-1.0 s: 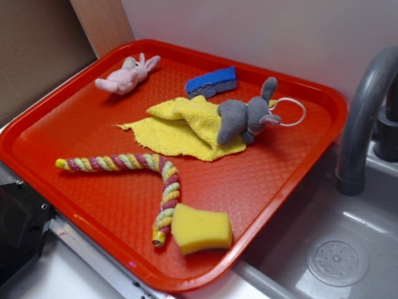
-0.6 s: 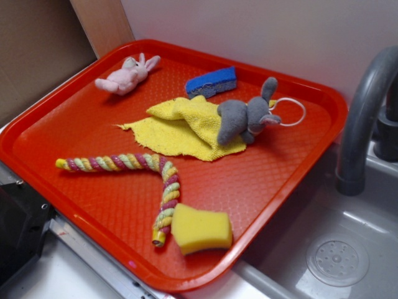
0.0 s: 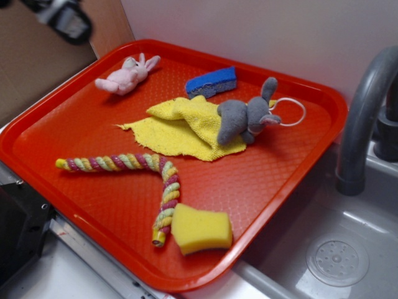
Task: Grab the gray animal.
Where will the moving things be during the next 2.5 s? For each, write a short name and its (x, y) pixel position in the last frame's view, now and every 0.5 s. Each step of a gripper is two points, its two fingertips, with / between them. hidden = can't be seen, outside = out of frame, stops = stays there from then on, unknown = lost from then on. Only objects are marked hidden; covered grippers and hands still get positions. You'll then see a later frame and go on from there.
gray plush bunny: (247, 116) (247, 116) (249, 115) (247, 109) (233, 78) (219, 48)
robot's right gripper: outside/(93, 20) (182, 50)/(201, 78) (226, 89)/(241, 122) (240, 102)/(255, 135) (240, 108)/(254, 137) (215, 68)/(235, 90)

